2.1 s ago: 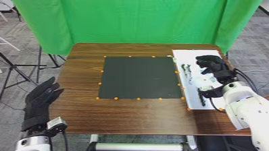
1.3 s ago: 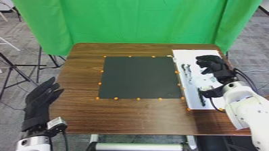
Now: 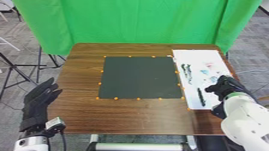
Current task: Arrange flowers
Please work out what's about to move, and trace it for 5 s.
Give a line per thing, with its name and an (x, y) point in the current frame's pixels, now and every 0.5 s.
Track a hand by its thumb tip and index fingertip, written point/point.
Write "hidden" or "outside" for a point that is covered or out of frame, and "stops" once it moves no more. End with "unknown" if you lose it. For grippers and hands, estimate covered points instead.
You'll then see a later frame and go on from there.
left hand: (62, 90)/(53, 78) (62, 90)/(53, 78) (63, 89)/(54, 77) (62, 89)/(54, 77) (62, 89)/(53, 76) (62, 89)/(53, 77) (63, 89)/(54, 77) (62, 89)/(53, 76) (60, 89)/(52, 76) (62, 87)/(53, 74) (65, 84)/(56, 71)
right hand: (206, 90)/(218, 81) (200, 98)/(211, 90) (198, 101)/(208, 93) (198, 101)/(204, 94) (198, 100)/(202, 95) (197, 98)/(202, 94) (197, 96)/(201, 92) (187, 80)/(192, 76) (172, 71)/(177, 66) (147, 69)/(151, 65) (132, 74)/(135, 69)

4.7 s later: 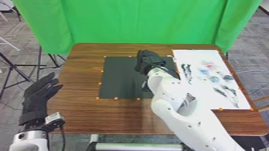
left hand: (63, 86)/(54, 73) (67, 83)/(58, 70) (70, 80)/(62, 68) (74, 78)/(66, 65) (75, 78)/(68, 65) (75, 78)/(67, 65) (63, 84)/(54, 71) (57, 92)/(48, 80) (58, 93)/(48, 81) (59, 92)/(50, 80) (61, 92)/(53, 80)
right hand: (136, 69)/(139, 65) (129, 77)/(132, 72) (123, 84)/(125, 79) (116, 91)/(118, 85) (112, 91)/(114, 86) (108, 91)/(112, 84) (111, 77)/(115, 64) (149, 60)/(158, 50) (201, 72)/(211, 64) (216, 80)/(226, 73) (231, 88)/(240, 81)

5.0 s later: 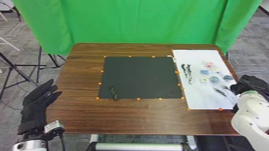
branched light green sprig: (226, 94) (226, 94) (226, 94) (224, 88) (216, 81) (179, 70) (154, 77) (138, 83) (132, 86) (128, 87) (129, 87)
left hand: (61, 92)/(53, 80) (62, 92)/(53, 79) (62, 91)/(53, 79) (61, 91)/(53, 79) (60, 91)/(52, 79) (60, 91)/(51, 79) (61, 91)/(52, 79) (63, 88)/(55, 76) (65, 87)/(56, 74) stops
right hand: (231, 88)/(240, 81) (229, 94)/(237, 87) (227, 99)/(233, 94) (226, 94)/(231, 89) (218, 87)/(222, 83) (182, 76)/(186, 72) (158, 81)/(161, 77) (142, 87)/(144, 83) (136, 89)/(138, 85) (132, 91)/(134, 86) (147, 80)/(152, 75)

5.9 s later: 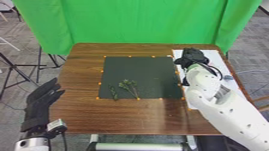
forked dark green stem: hidden (187, 73) (187, 73) (187, 73) (187, 72) (181, 71) (173, 76) (163, 82) (159, 86) (158, 87) (158, 88)
right hand: (175, 62)/(184, 55) (182, 67)/(190, 61) (185, 74)/(190, 68) (185, 77)/(189, 73) (185, 76)/(189, 73) (181, 75)/(185, 71) (173, 81)/(176, 76) (164, 88)/(167, 83) (160, 91)/(162, 86) (158, 92)/(161, 86) (164, 81)/(171, 74)

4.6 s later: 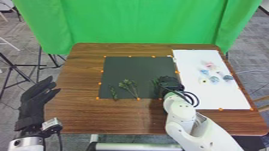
white flower: (204, 81) hidden hidden hidden (204, 81) (204, 81) hidden (195, 71) (171, 66) (128, 71) (110, 85)
right hand: (157, 92)/(160, 86) (165, 78)/(173, 71) (174, 68)/(186, 60) (187, 74)/(197, 66) (199, 79)/(208, 72) (200, 82)/(206, 76) (201, 83)/(205, 78) (197, 79)/(200, 74) (171, 71)/(173, 65) (131, 75)/(129, 69) (112, 87)/(110, 81)

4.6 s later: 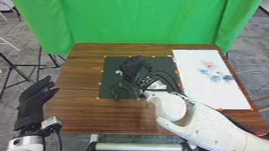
white flower: (120, 73) (108, 88) (105, 86) (104, 86) (106, 87) hidden (106, 87) stops
left hand: (59, 89)/(50, 76) (64, 86)/(55, 74) (67, 84)/(58, 71) (69, 82)/(61, 70) (67, 84)/(59, 72) (62, 88)/(53, 76) (61, 91)/(52, 78) (62, 92)/(53, 80) (60, 94)/(52, 82) (62, 94)/(53, 82) (63, 93)/(54, 81)
right hand: (122, 76)/(121, 70) (110, 90)/(107, 84) (107, 89)/(103, 83) (104, 90)/(101, 81) (101, 93)/(99, 80) (110, 83)/(109, 68) (122, 75)/(122, 61) (125, 80)/(125, 68) (164, 62)/(168, 51) (195, 66)/(201, 56) (207, 74)/(212, 65)

